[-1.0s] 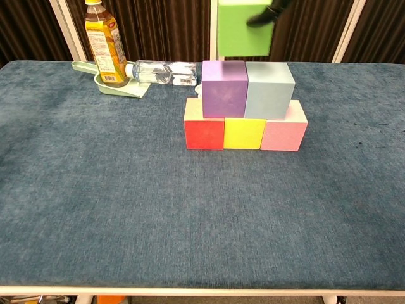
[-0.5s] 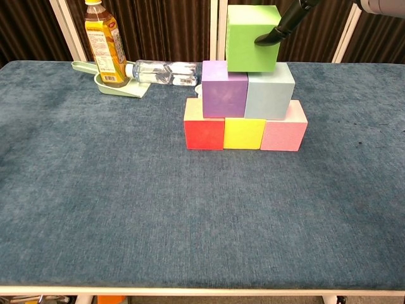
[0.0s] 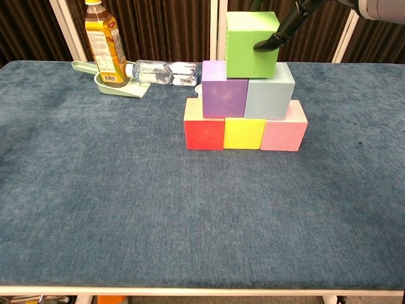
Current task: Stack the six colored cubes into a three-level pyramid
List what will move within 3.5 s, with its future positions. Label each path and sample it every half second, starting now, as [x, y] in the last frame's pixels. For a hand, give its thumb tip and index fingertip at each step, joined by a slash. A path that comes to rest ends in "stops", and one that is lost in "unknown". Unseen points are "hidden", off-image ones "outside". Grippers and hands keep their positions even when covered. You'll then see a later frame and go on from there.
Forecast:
black robot hand: [255, 48]/[251, 18] [255, 51]/[250, 21] [254, 53]/[249, 23] [254, 63]/[246, 20] [260, 74]/[245, 11] [304, 55]/[296, 3] outside outside

